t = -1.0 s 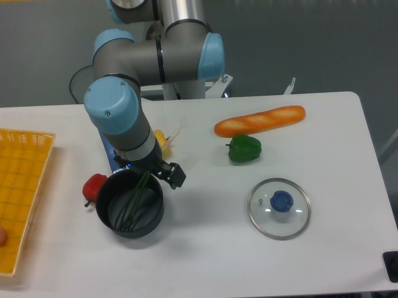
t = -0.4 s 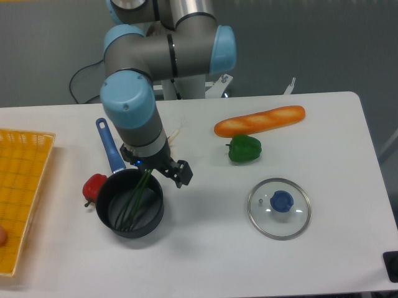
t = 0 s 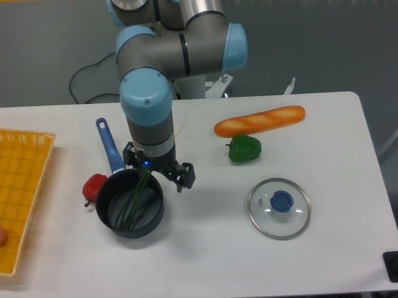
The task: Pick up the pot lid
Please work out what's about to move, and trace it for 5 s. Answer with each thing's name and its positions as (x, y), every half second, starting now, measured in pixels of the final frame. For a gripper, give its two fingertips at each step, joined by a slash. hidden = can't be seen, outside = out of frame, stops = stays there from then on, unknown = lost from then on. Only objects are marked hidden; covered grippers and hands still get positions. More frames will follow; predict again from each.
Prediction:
gripper: (178, 190)/(142, 176) (180, 191)/(145, 179) (178, 197)/(143, 184) (212, 194)/(177, 181) (246, 186)/(214, 171) (270, 192)/(238, 175) (287, 202)/(259, 181) (304, 209)/(276, 188) (303, 213)/(275, 192) (300, 212)/(273, 192) (297, 213)/(270, 192)

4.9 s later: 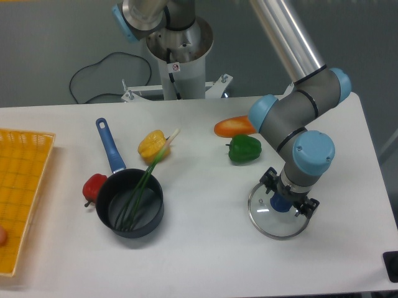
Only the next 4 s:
glass pot lid with blue knob: (279, 209) (279, 209) (279, 209) (279, 209) (282, 209) (276, 201) (271, 192) (242, 191) (226, 190)
gripper: (297, 212)/(270, 192) (296, 213)/(269, 192) (294, 212)/(271, 194) (292, 211)/(272, 195) (292, 209)/(276, 197) (296, 207)/(279, 195) (282, 190)/(266, 178) (252, 191)/(236, 177) (227, 190)/(211, 176)

